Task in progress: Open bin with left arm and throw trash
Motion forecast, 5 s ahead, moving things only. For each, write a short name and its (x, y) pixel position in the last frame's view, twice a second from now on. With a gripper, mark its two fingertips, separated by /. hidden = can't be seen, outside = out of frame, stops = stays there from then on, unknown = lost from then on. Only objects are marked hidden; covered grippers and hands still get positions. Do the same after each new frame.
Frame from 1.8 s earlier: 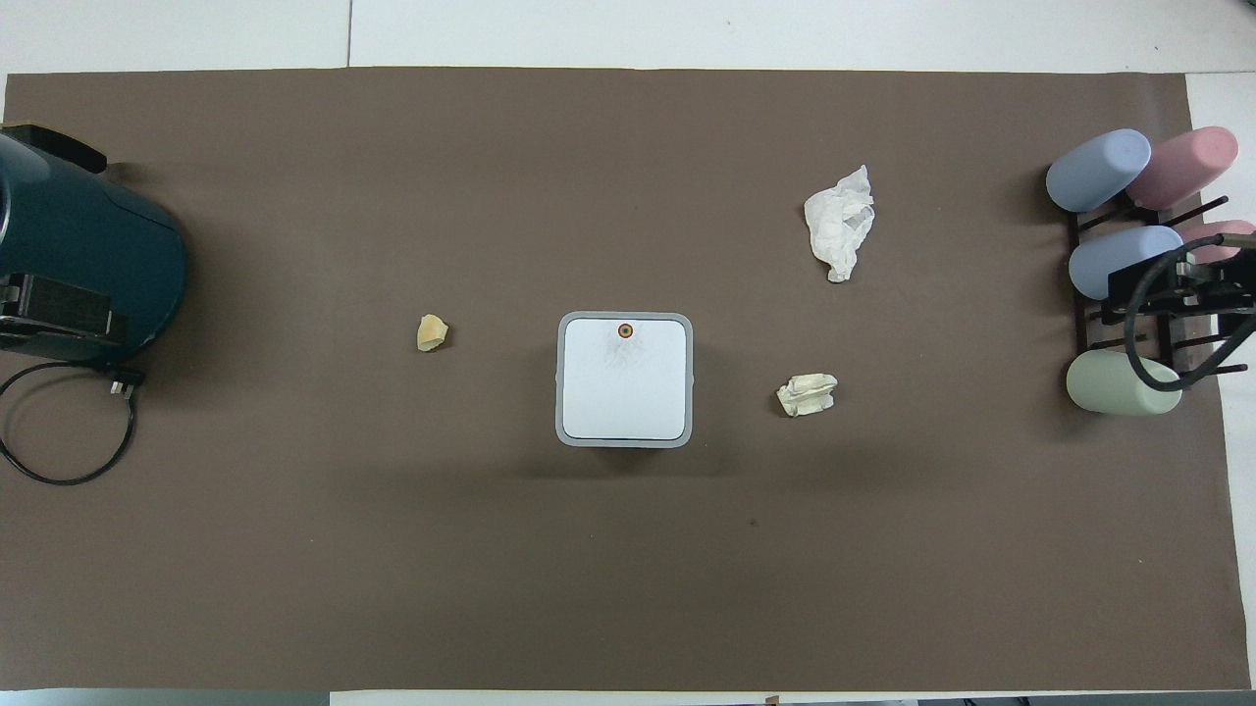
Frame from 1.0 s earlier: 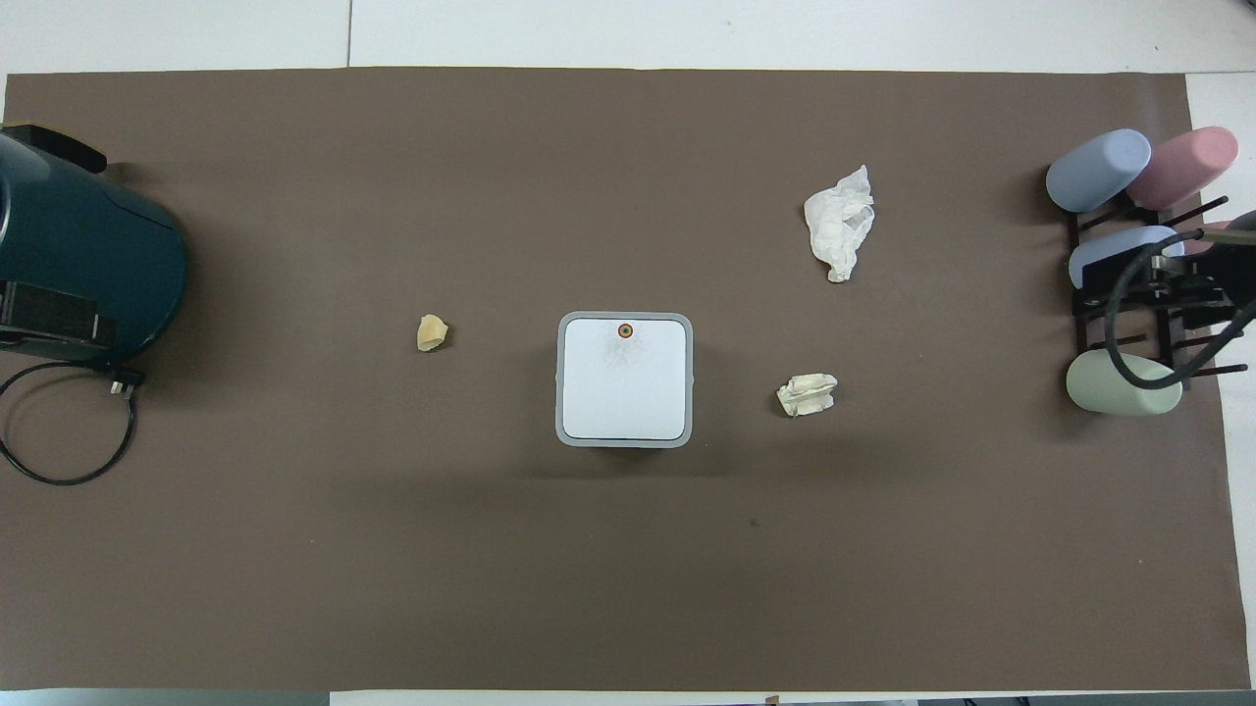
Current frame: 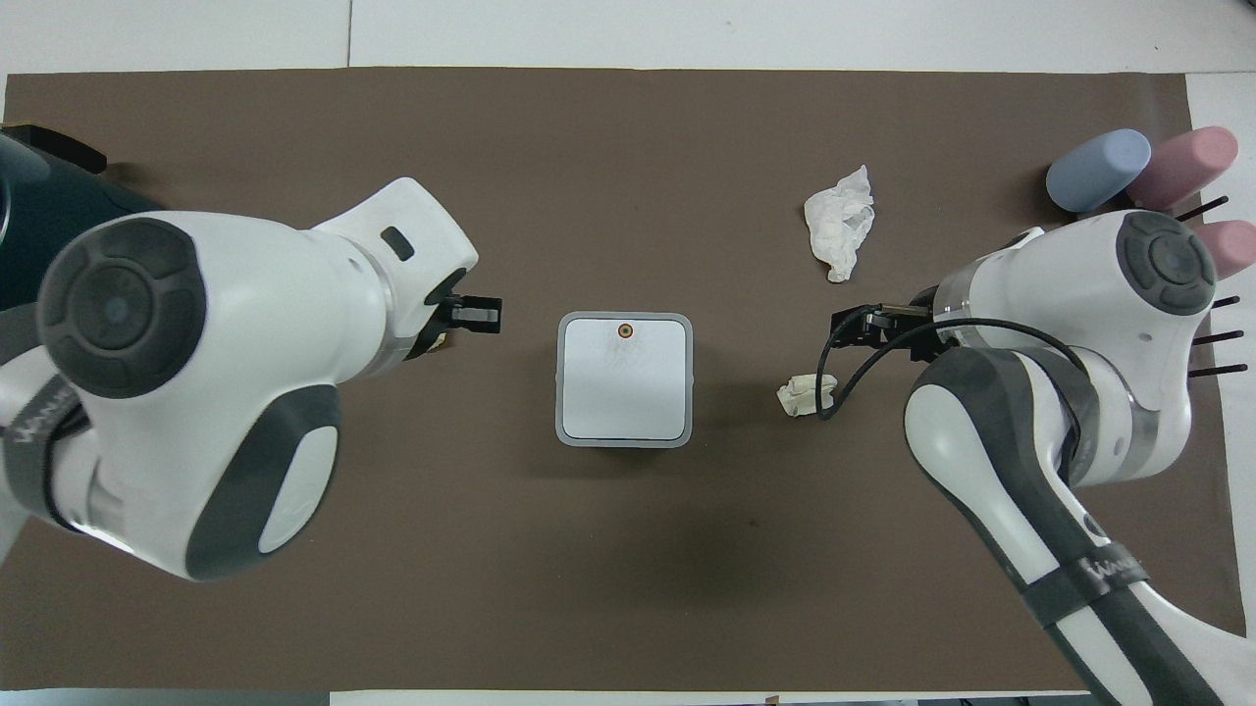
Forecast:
white bin lid: (624, 378) (624, 378) (624, 378) (624, 382) (622, 420) stops
small cream paper wad: (807, 394) (807, 394) (807, 395) (809, 396) (809, 401) (830, 381) (744, 332) (644, 353) (657, 369) stops
robot's left gripper: (464, 305)/(463, 305) (601, 316)/(600, 316) (625, 321)/(624, 321) (588, 365)/(587, 365) (439, 334)/(436, 334) (321, 301)/(250, 295) (339, 295)/(256, 286) (430, 314)/(362, 303) (458, 337)/(424, 334) (435, 326)/(429, 326) (520, 338)/(513, 338)
robot's right gripper: (910, 351)/(838, 339) (872, 375)/(805, 363) (845, 382)/(786, 373) (840, 385)/(785, 376) (832, 393)/(796, 387) (827, 369)/(825, 369) (742, 306)/(741, 306) (647, 332)/(646, 331) (669, 364)/(626, 339) (837, 276)/(758, 269) (881, 244)/(810, 247)

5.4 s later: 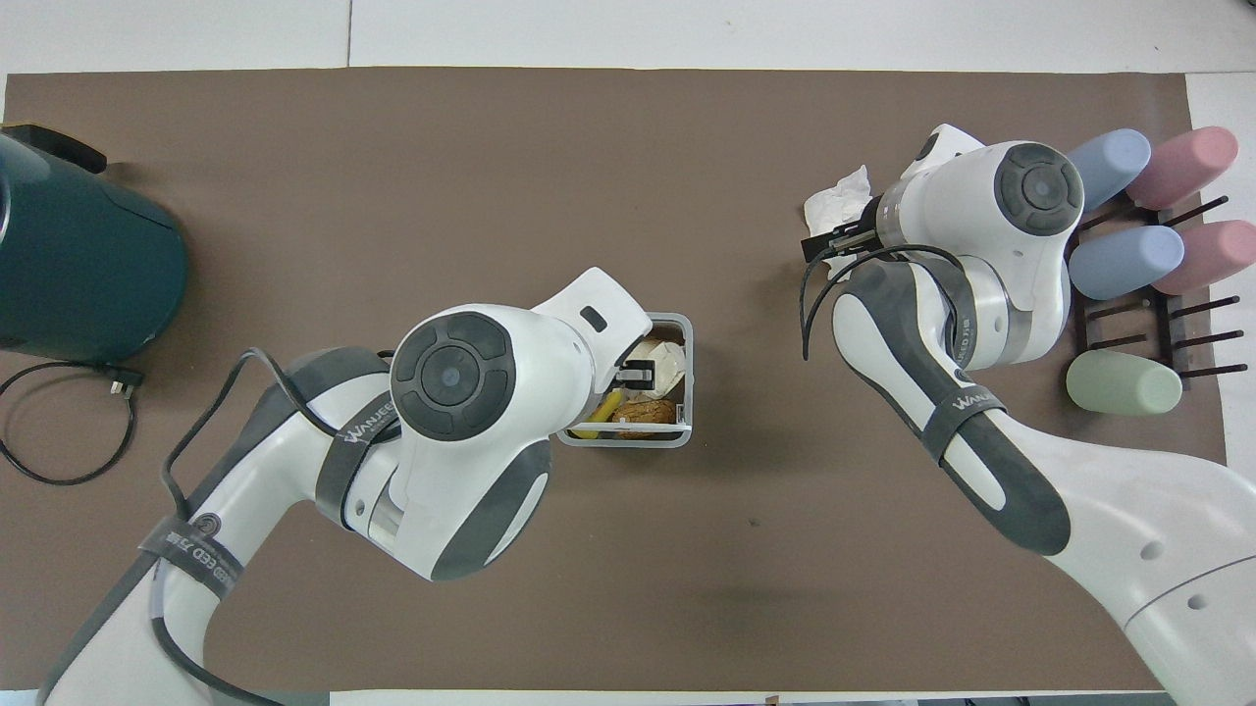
large crumpled white tissue: (840, 222) (841, 222) (843, 219) (806, 217) (661, 292) (604, 358) stops
robot's left gripper: (616, 369)/(591, 368) (617, 358)/(538, 362) (422, 302)/(340, 307) (216, 293)/(122, 292) (132, 301)/(29, 299) (122, 318)/(18, 316) (120, 325)/(14, 324) stops
robot's right gripper: (880, 228)/(815, 247) (871, 228)/(810, 247) (848, 245)/(829, 252) (813, 241)/(807, 242) (630, 319)/(623, 317) (594, 356)/(588, 352) (611, 369)/(577, 337) (703, 323)/(634, 276) (913, 282)/(824, 256) (1143, 313)/(1025, 302) (1147, 347)/(1038, 335)

